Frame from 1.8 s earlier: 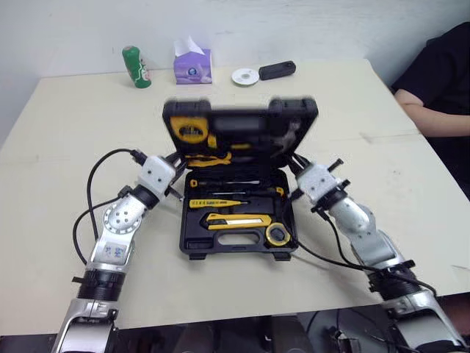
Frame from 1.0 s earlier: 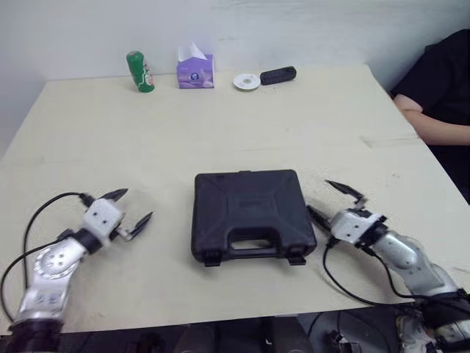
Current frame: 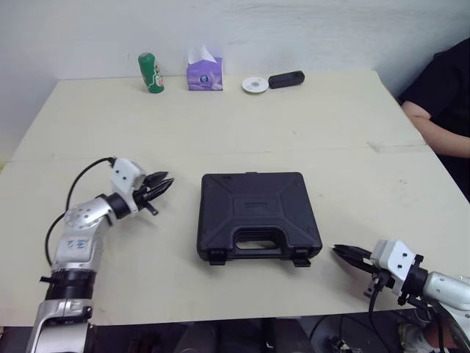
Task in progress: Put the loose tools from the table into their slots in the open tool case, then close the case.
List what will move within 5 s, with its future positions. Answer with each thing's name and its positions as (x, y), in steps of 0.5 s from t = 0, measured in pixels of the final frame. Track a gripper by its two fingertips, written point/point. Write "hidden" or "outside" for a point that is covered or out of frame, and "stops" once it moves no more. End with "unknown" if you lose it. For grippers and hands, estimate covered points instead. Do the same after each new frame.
black plastic tool case: (257, 217) (257, 217) (260, 219) (266, 221) (263, 224) (254, 214) (250, 214) (246, 214) (231, 217) (239, 217) (237, 217)
left gripper: (168, 172)/(175, 178) (203, 162)/(206, 165) (203, 176)/(205, 181) (206, 186)/(207, 191) (212, 182)/(212, 187) (201, 199)/(201, 205) (203, 197)/(203, 203) (205, 196)/(205, 201) (189, 200)/(189, 205) (191, 168)/(193, 173) (259, 168)/(261, 172)
right gripper: (332, 249)/(334, 246) (317, 260)/(319, 257) (319, 249)/(320, 245) (328, 254)/(330, 249) (305, 266)/(307, 261) (295, 228)/(297, 224) (291, 226)/(293, 221) (286, 224)/(289, 219) (273, 230)/(275, 225) (299, 241)/(301, 237) (321, 234)/(323, 231)

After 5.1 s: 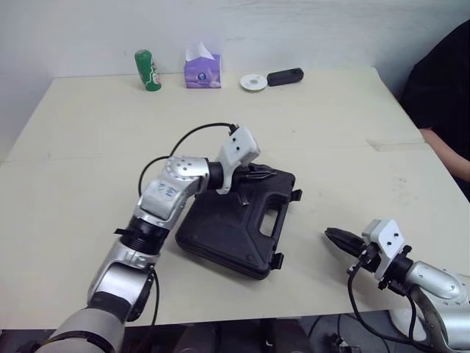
black plastic tool case: (236, 217) (236, 217) (237, 219) (237, 220) (234, 220) (231, 220) (228, 220) (227, 220) (236, 217) stops
left gripper: (275, 170)/(278, 174) (284, 182)/(287, 186) (287, 184)/(290, 187) (289, 184)/(291, 188) (285, 183)/(287, 187) (280, 182)/(283, 186) (274, 182)/(277, 186) (268, 190)/(270, 194) (262, 233)/(262, 240) (261, 254)/(261, 259) (267, 248)/(267, 252)
right gripper: (325, 232)/(327, 229) (325, 216)/(328, 213) (311, 210)/(313, 206) (298, 204)/(301, 200) (292, 201)/(294, 197) (288, 199)/(290, 196) (289, 199)/(291, 196) (292, 207)/(294, 203) (301, 245)/(303, 241) (289, 272)/(290, 267) (281, 268)/(283, 264)

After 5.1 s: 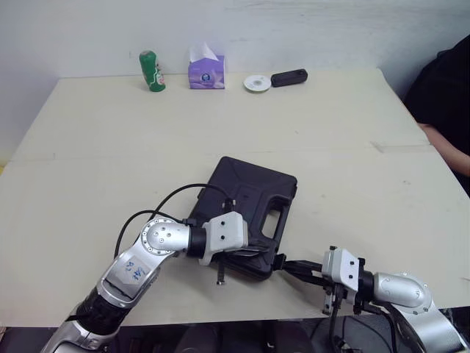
left gripper: (269, 246)/(269, 250) (269, 246)/(269, 251) (267, 246)/(267, 251) (267, 246)/(267, 251) (266, 246)/(266, 250) (265, 246)/(265, 250) (265, 246)/(265, 251) (256, 227)/(257, 230) (246, 208)/(248, 210) (193, 168)/(214, 197) (150, 212)/(170, 242)
right gripper: (281, 266)/(282, 262) (277, 263)/(278, 258) (271, 259)/(272, 255) (265, 268)/(267, 264) (263, 271)/(264, 266) (263, 266)/(264, 262) (262, 262)/(264, 257) (277, 261)/(278, 257) (292, 261)/(292, 256) (320, 238)/(322, 230) (365, 225)/(373, 194)

